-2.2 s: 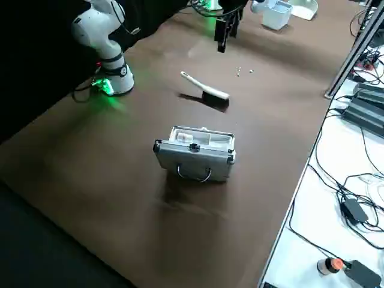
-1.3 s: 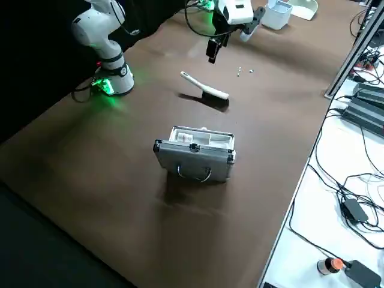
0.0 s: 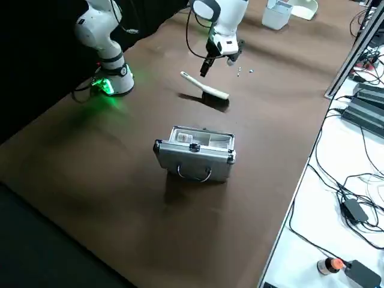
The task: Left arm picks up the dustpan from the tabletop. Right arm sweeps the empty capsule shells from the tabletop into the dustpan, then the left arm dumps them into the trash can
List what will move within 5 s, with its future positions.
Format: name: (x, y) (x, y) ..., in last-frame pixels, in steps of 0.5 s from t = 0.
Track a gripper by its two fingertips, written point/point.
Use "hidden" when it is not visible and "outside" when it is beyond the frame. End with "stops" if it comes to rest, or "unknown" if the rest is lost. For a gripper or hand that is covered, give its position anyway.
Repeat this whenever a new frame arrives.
robot's right gripper: (203, 74)/(210, 61) (203, 76)/(209, 65) (195, 83)/(200, 72) (192, 81)/(197, 72) (191, 84)/(195, 75) (191, 86)/(195, 78) (191, 85)/(195, 79) stops

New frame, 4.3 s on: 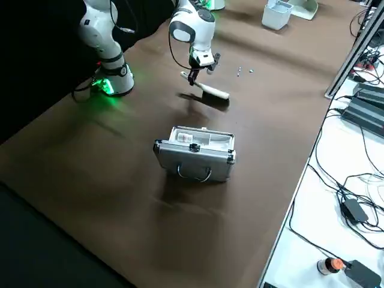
white hand brush with black bristles: (209, 92) (210, 90) (211, 89) (219, 84) (228, 79) (232, 76) (231, 76) (230, 75) (231, 73) (234, 72) (236, 70)
pale green dustpan: (303, 7) (304, 4) (305, 1) hidden hidden hidden hidden (272, 37) (269, 40) (265, 46) (260, 52)
robot's left gripper: outside outside outside outside outside outside outside (300, 3)/(295, 2) (282, 23)/(277, 21) (275, 30)/(271, 28) (276, 32)/(271, 30)
robot's right gripper: (192, 85)/(194, 81) (192, 85)/(194, 81) (192, 84)/(194, 81) (198, 82)/(200, 79) (208, 73)/(210, 70) (217, 67)/(220, 64) (217, 64)/(220, 62) (216, 64)/(219, 62) (214, 63)/(217, 61) (219, 61)/(222, 60) (221, 61)/(224, 59)

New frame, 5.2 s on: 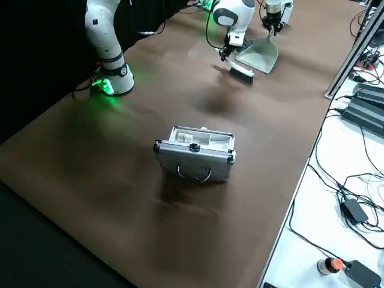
white hand brush with black bristles: (238, 69) (240, 66) (243, 63) (245, 59) (246, 56) (247, 52) (248, 49) (249, 47) (253, 54) (257, 61) (253, 70)
pale green dustpan: (259, 54) (258, 55) (257, 55) (257, 56) (256, 57) (256, 58) (260, 58) (264, 58) (277, 43) (291, 28) (301, 16)
small capsule shell: (251, 71) hidden hidden hidden hidden hidden hidden hidden hidden hidden (305, 25)
robot's left gripper: (276, 33)/(271, 31) (275, 34)/(270, 33) (273, 36)/(269, 35) (273, 37)/(269, 35) (273, 37)/(269, 35) (274, 38)/(269, 37) (274, 40)/(270, 39) (279, 41)/(274, 40) (283, 39)/(278, 38) (304, 21)/(299, 20) (315, 4)/(310, 3)
robot's right gripper: (222, 60)/(225, 58) (225, 59)/(228, 58) (227, 56)/(230, 54) (228, 53)/(231, 51) (228, 48)/(231, 46) (230, 45)/(232, 43) (232, 39)/(235, 37) (233, 36)/(236, 34) (239, 32)/(241, 30) (246, 35)/(250, 32) (232, 60)/(235, 58)

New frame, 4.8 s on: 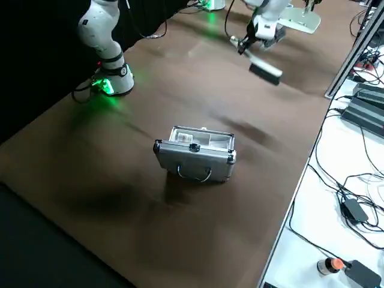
white hand brush with black bristles: (260, 65) (242, 77) (224, 89) (210, 98) (212, 94) (214, 90) stops
pale green dustpan: (299, 19) (304, 12) (309, 5) (313, 0) hidden hidden hidden hidden hidden hidden hidden
robot's left gripper: (313, 7)/(307, 6) outside outside outside outside outside outside outside outside outside outside
robot's right gripper: (241, 51)/(245, 48) (218, 67)/(222, 64) (199, 75)/(202, 72) (191, 87)/(195, 84) (195, 81)/(197, 78) (197, 79)/(199, 76) stops

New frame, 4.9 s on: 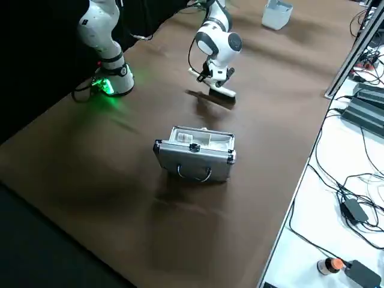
pale green dustpan: hidden hidden hidden hidden hidden hidden hidden hidden hidden (322, 0) (313, 2)
robot's right gripper: (199, 80)/(201, 77) (198, 80)/(201, 77) (198, 81)/(202, 76) (200, 82)/(209, 72) (215, 75)/(225, 62) (229, 69)/(240, 56) (236, 57)/(248, 43) (228, 33)/(239, 20) (220, 29)/(231, 16) (214, 32)/(225, 20) (215, 31)/(226, 18)

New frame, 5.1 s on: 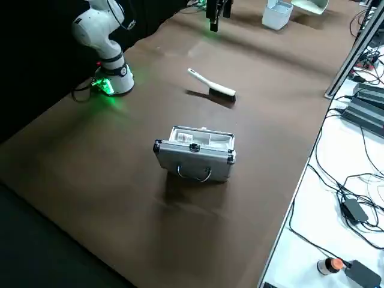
pale green dustpan: (311, 2) (310, 5) (308, 8) (307, 10) stops

